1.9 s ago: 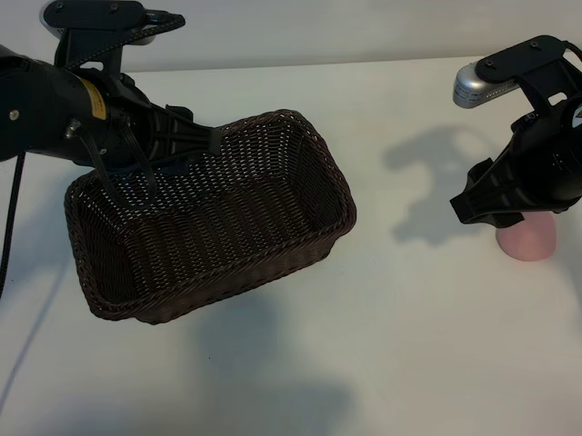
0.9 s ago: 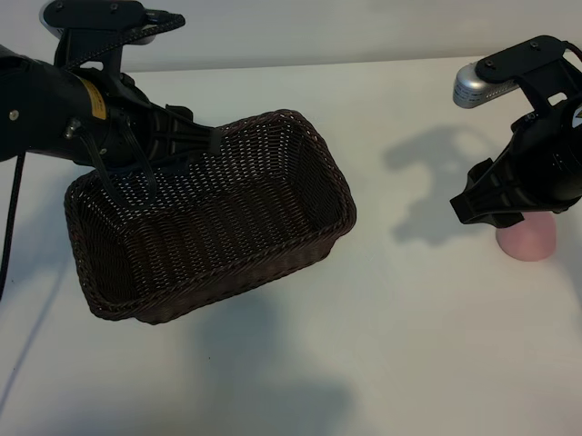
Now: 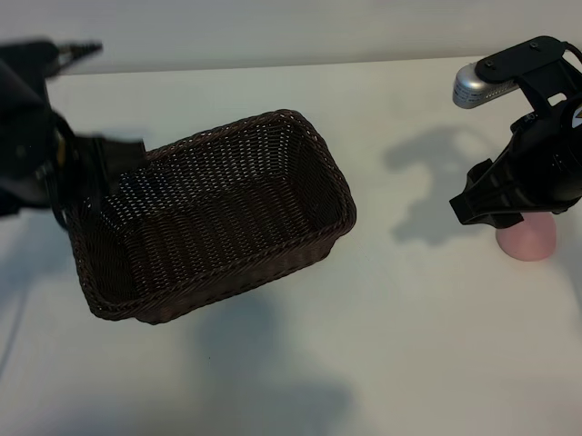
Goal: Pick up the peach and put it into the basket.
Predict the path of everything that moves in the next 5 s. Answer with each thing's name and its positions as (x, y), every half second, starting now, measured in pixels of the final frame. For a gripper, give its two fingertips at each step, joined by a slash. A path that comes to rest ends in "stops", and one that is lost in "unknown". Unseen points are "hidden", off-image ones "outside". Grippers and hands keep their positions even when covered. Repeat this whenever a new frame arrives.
dark brown wicker basket: (210, 216) (210, 216) (210, 216) (216, 214) (221, 212) (239, 208) (247, 186) (252, 154) (266, 149) (283, 159) (299, 170)
robot's left gripper: (39, 198)/(97, 186) (60, 257)/(109, 237) (82, 270)/(126, 250) (98, 265)/(131, 250) (107, 259)/(123, 253) (128, 251)/(140, 245) (149, 233)/(160, 227) (133, 184)/(143, 179) (146, 151)/(156, 147) (192, 165)/(203, 162) (198, 178)/(208, 175)

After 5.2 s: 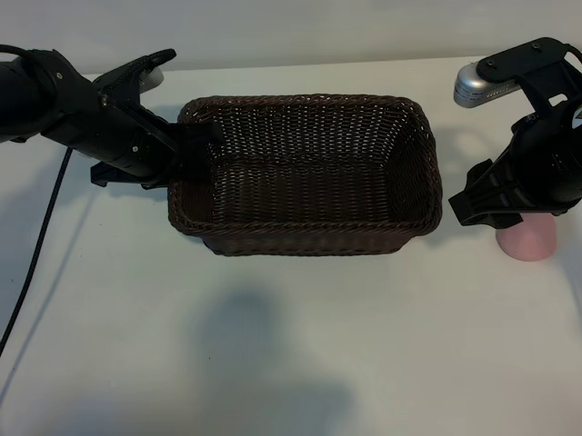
pink peach: (527, 233) (527, 233) (527, 233) (527, 233) (527, 233) (527, 233) (527, 233) (527, 234) (529, 236) (530, 237) (499, 194)
robot's left gripper: (197, 179)/(209, 174) (176, 190)/(220, 176) (77, 134)/(132, 130) outside outside outside outside outside outside stops
robot's right gripper: (463, 215)/(501, 200) (463, 215)/(501, 200) (463, 216)/(501, 201) (464, 219)/(502, 204) (464, 219)/(502, 204) (464, 219)/(502, 203) (468, 207)/(506, 192) (499, 206)/(541, 201) (511, 218)/(550, 216) (518, 241)/(531, 240) (537, 207)/(540, 207)

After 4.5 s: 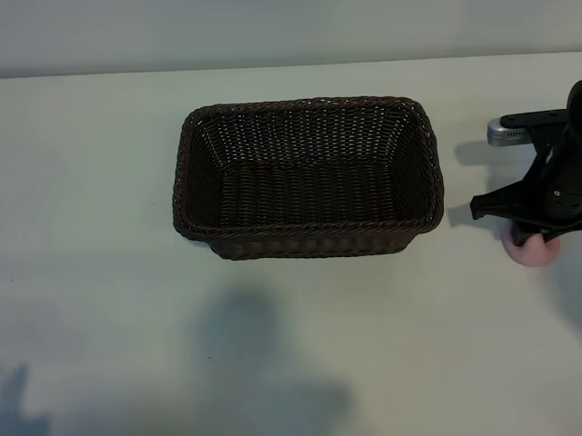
pink peach: (531, 239) (500, 196) (469, 152) (423, 145) (356, 185) (347, 184) (341, 199) stops
robot's right gripper: (517, 240)/(532, 239) (535, 212)/(539, 212) (537, 128)/(541, 128) (404, 132)/(407, 131) (354, 180)/(357, 179) (336, 184)/(360, 177) (353, 160)/(396, 141) (451, 124)/(497, 106) (545, 100)/outside (574, 62)/outside outside

